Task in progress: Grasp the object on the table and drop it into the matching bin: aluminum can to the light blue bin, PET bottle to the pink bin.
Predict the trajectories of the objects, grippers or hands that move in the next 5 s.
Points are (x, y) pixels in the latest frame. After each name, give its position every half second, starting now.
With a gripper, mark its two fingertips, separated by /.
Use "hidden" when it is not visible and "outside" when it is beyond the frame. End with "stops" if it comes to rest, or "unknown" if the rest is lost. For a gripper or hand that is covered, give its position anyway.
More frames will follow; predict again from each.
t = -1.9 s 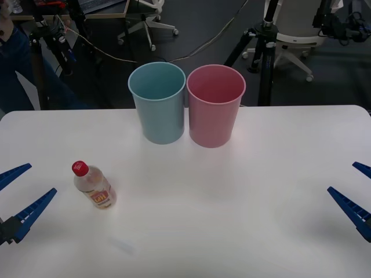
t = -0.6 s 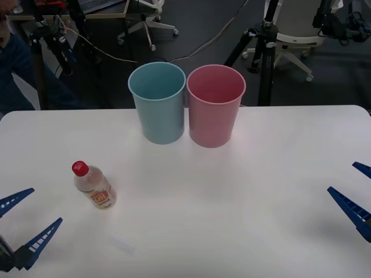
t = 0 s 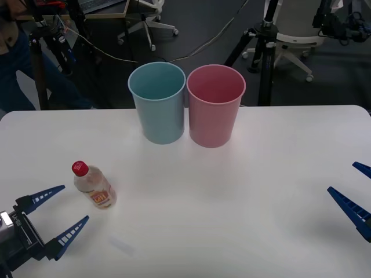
clear PET bottle with red cap: (94, 185) (94, 185) (94, 185) (100, 181) (101, 178) (95, 180) (80, 184) (77, 159) (77, 130) (111, 90) (145, 49)
left gripper: (64, 186)/(88, 217) (83, 175)/(105, 204) (99, 167)/(119, 194) (106, 170)/(122, 188) (105, 173)/(117, 184) (99, 175)/(112, 186) (86, 179)/(101, 189) (88, 157)/(102, 169) (92, 132)/(106, 145) (123, 89)/(137, 101) (154, 46)/(167, 57)

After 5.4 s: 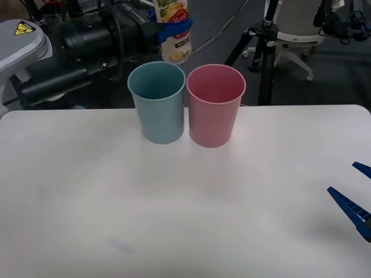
clear PET bottle with red cap: (172, 17) (194, 25) (215, 32) (221, 36) (223, 37) (215, 91) (210, 106) stops
left gripper: (179, 11)/(192, 21) (197, 19)/(211, 31) (215, 27)/(229, 40) (221, 32)/(236, 44) (221, 33)/(240, 44) (220, 30)/(249, 44) (217, 29)/(251, 44) (206, 21)/(238, 38) (181, 16)/(215, 34) (152, 18)/(179, 38) (113, 33)/(137, 52)

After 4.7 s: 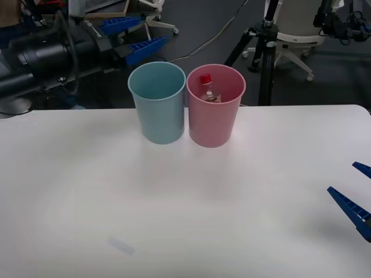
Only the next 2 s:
left gripper: (143, 19)/(167, 39) (100, 40)/(123, 60) (71, 67)/(96, 86) (61, 103)/(88, 123) (50, 140)/(81, 160)

